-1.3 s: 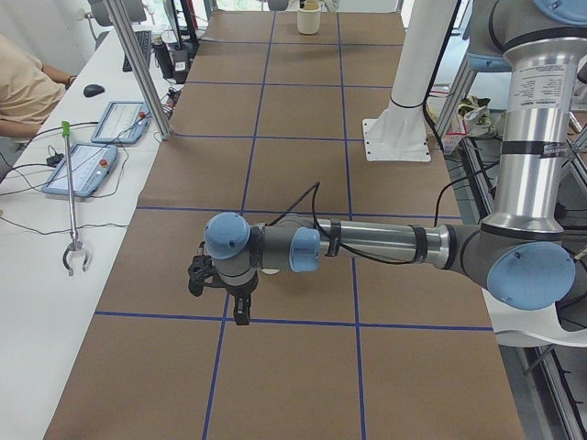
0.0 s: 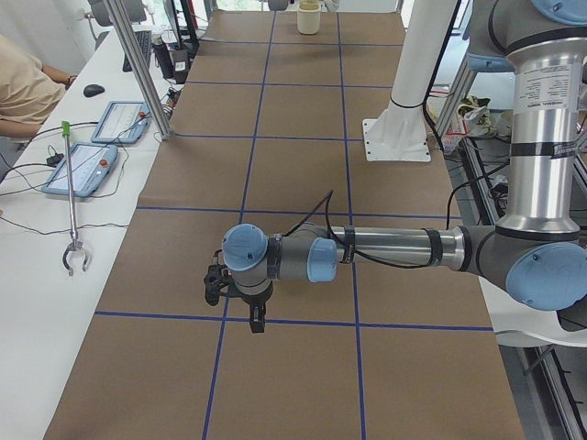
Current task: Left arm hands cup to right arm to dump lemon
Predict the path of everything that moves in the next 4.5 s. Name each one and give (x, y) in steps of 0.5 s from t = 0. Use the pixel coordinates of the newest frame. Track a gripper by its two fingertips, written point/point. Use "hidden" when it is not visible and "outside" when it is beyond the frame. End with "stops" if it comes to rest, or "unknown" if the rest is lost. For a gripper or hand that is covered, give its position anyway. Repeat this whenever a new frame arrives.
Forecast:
robot's left gripper: (260, 324)/(262, 291) (253, 319)/(257, 286) (249, 315)/(254, 282) (246, 313)/(252, 280) (245, 314)/(252, 281) (245, 314)/(252, 282) (246, 315)/(253, 282) (254, 322)/(259, 289) (245, 323)/(252, 290) (242, 322)/(248, 289)
robot's right gripper: (293, 5)/outside (285, 0)/outside (283, 3)/outside (284, 6)/outside (283, 6)/outside (282, 5)/outside (282, 5)/outside (287, 9)/(283, 1) (290, 14)/(286, 7) (291, 16)/(287, 9)

